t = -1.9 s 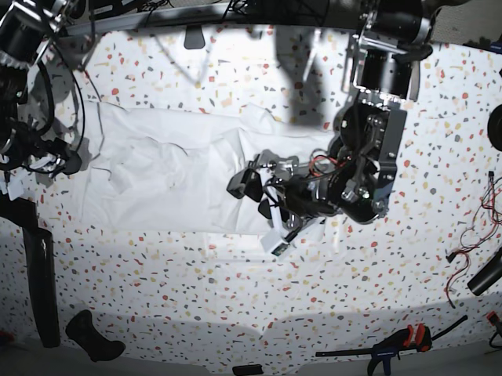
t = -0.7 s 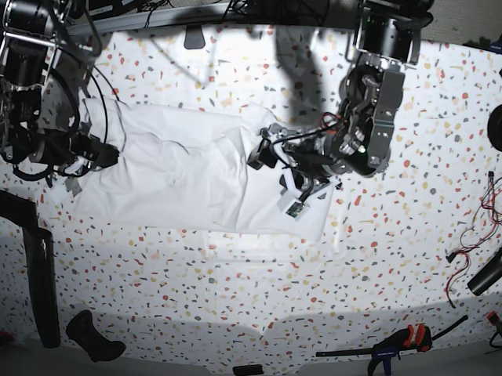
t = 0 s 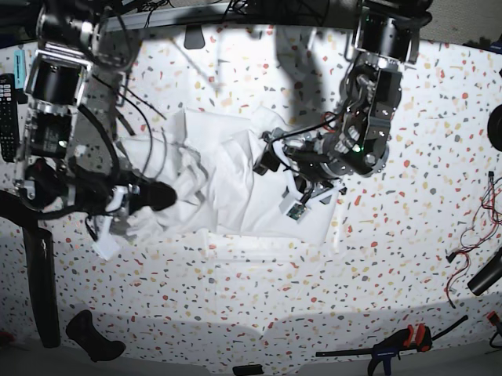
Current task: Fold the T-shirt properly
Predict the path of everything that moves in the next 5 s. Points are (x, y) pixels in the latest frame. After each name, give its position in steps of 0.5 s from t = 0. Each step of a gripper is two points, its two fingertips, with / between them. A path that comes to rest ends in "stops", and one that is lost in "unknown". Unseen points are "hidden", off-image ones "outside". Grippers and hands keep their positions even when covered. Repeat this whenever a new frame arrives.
white T-shirt: (229, 179) (241, 181) (253, 183) (265, 185) (273, 186) (288, 186) (296, 191) (294, 191) (293, 191) (293, 191) (295, 187)
robot's left gripper: (282, 187)/(255, 169) (280, 176)/(253, 158) (278, 176)/(252, 158) (289, 193)/(263, 174) (356, 212)/(331, 192) (405, 216)/(379, 201) (407, 216)/(381, 201) (435, 217)/(410, 201) (418, 222)/(393, 206) (367, 250)/(341, 232) (323, 180)/(295, 162)
robot's right gripper: (161, 220)/(159, 221) (225, 248)/(223, 249) (265, 228)/(262, 229) (266, 229)/(264, 230) (267, 229)/(265, 231) (300, 227)/(289, 233) (353, 233)/(338, 244) (350, 226)/(334, 238) (346, 255)/(328, 268) (291, 301)/(269, 311) (266, 244)/(247, 250)

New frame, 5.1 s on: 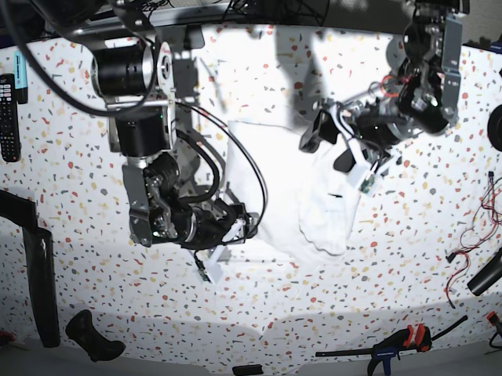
white T-shirt: (295, 186) (299, 179) (309, 160) (305, 161) (301, 161) stops
robot's left gripper: (327, 166)/(299, 148) (343, 159)/(315, 144) (349, 182)/(322, 167) (344, 183)/(318, 168) (333, 209)/(308, 191) (377, 197)/(354, 178) (407, 204)/(383, 190) (431, 146)/(400, 125) (416, 23)/(385, 4) outside (395, 2)/(376, 5)
robot's right gripper: (268, 235)/(249, 242) (266, 216)/(248, 223) (259, 155)/(241, 167) (266, 118)/(248, 130) (258, 132)/(239, 148) (196, 161)/(175, 173) (183, 155)/(161, 171) (118, 88)/(94, 98) outside outside outside

